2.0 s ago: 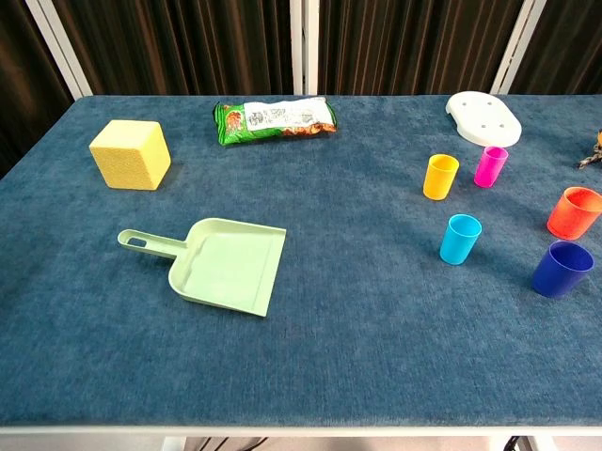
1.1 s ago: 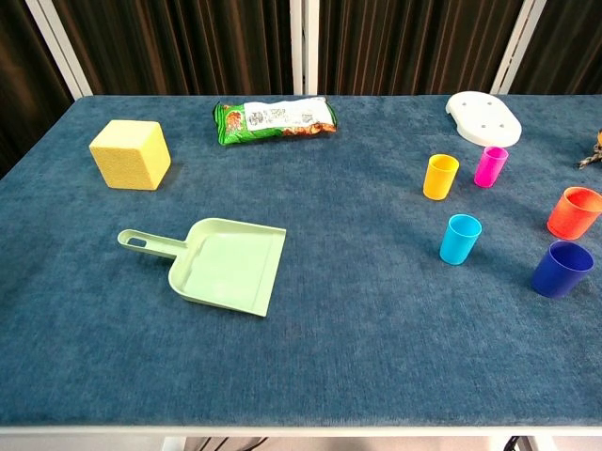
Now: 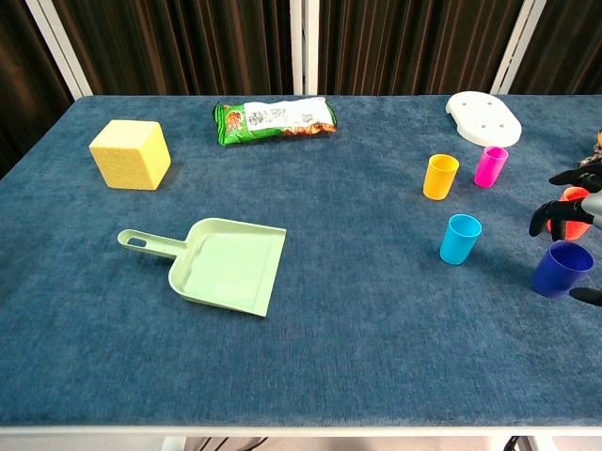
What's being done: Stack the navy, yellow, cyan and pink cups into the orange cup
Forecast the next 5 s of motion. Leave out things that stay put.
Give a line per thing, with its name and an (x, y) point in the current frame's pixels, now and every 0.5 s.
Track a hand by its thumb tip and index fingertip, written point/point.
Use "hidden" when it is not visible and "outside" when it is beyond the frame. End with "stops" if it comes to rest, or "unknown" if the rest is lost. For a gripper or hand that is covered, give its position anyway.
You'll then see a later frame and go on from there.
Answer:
navy cup: (562, 269) (557, 264) (577, 200) (598, 171) (600, 177) (577, 210) stops
yellow cup: (440, 177) (440, 177) (440, 177) (440, 177) (440, 177) (440, 177) (440, 177) (440, 177) (440, 177) (444, 176) (487, 165)
right robot hand: (571, 292)/(533, 234) (558, 288)/(537, 249) (577, 223)/(563, 184) (598, 192)/(595, 153) (600, 196)/(598, 160) (600, 195)/(582, 153) (573, 159)/(553, 103) (480, 162)/(458, 119) (452, 178)/(431, 140) (442, 184)/(432, 160) (483, 174)/(477, 152)

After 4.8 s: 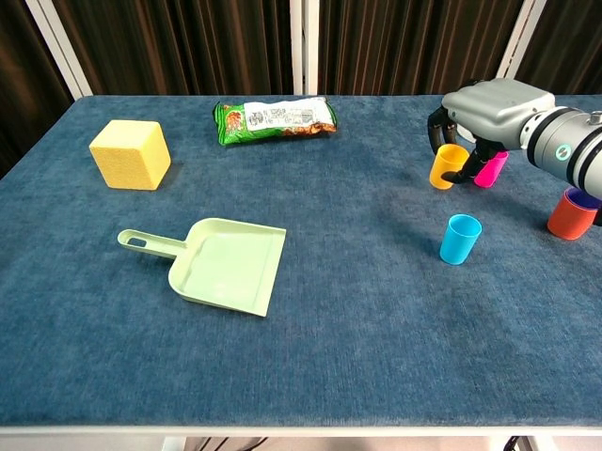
yellow cup: (449, 166) (543, 164) (598, 169) (593, 182) (580, 203) hidden hidden hidden hidden (578, 208) (578, 208)
cyan cup: (460, 239) (460, 239) (460, 239) (460, 239) (460, 239) (460, 239) (460, 239) (460, 239) (464, 237) (505, 180) (600, 167)
right robot hand: (443, 176)/(437, 154) (542, 172)/(536, 149) (600, 178)/(591, 155) (593, 194)/(583, 170) (580, 196)/(537, 125) (516, 237)/(456, 159) (479, 255)/(440, 205) (461, 256)/(439, 221) (459, 254)/(450, 226) (498, 197)/(492, 167) (600, 179)/(596, 153)

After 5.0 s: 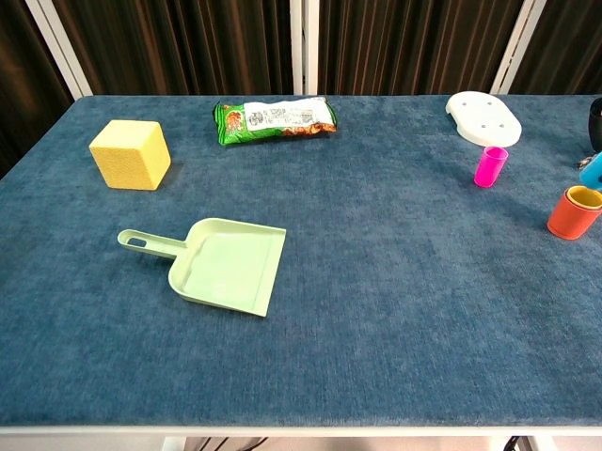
cyan cup: (600, 167) (594, 183) (578, 206) stops
pink cup: (490, 166) (490, 166) (490, 166) (490, 166) (490, 166) (490, 166) (492, 165) (500, 137) (558, 153) (596, 168) (593, 177)
right robot hand: (600, 179)/(596, 153) (588, 196)/(583, 170) (591, 193)/(563, 141) (554, 163)/(533, 115) (499, 175)/(483, 133) (491, 182)/(483, 153) (486, 178)/(485, 158) (492, 150)/(493, 129) (552, 166)/(549, 144) (591, 179)/(585, 159) (589, 190)/(582, 170)

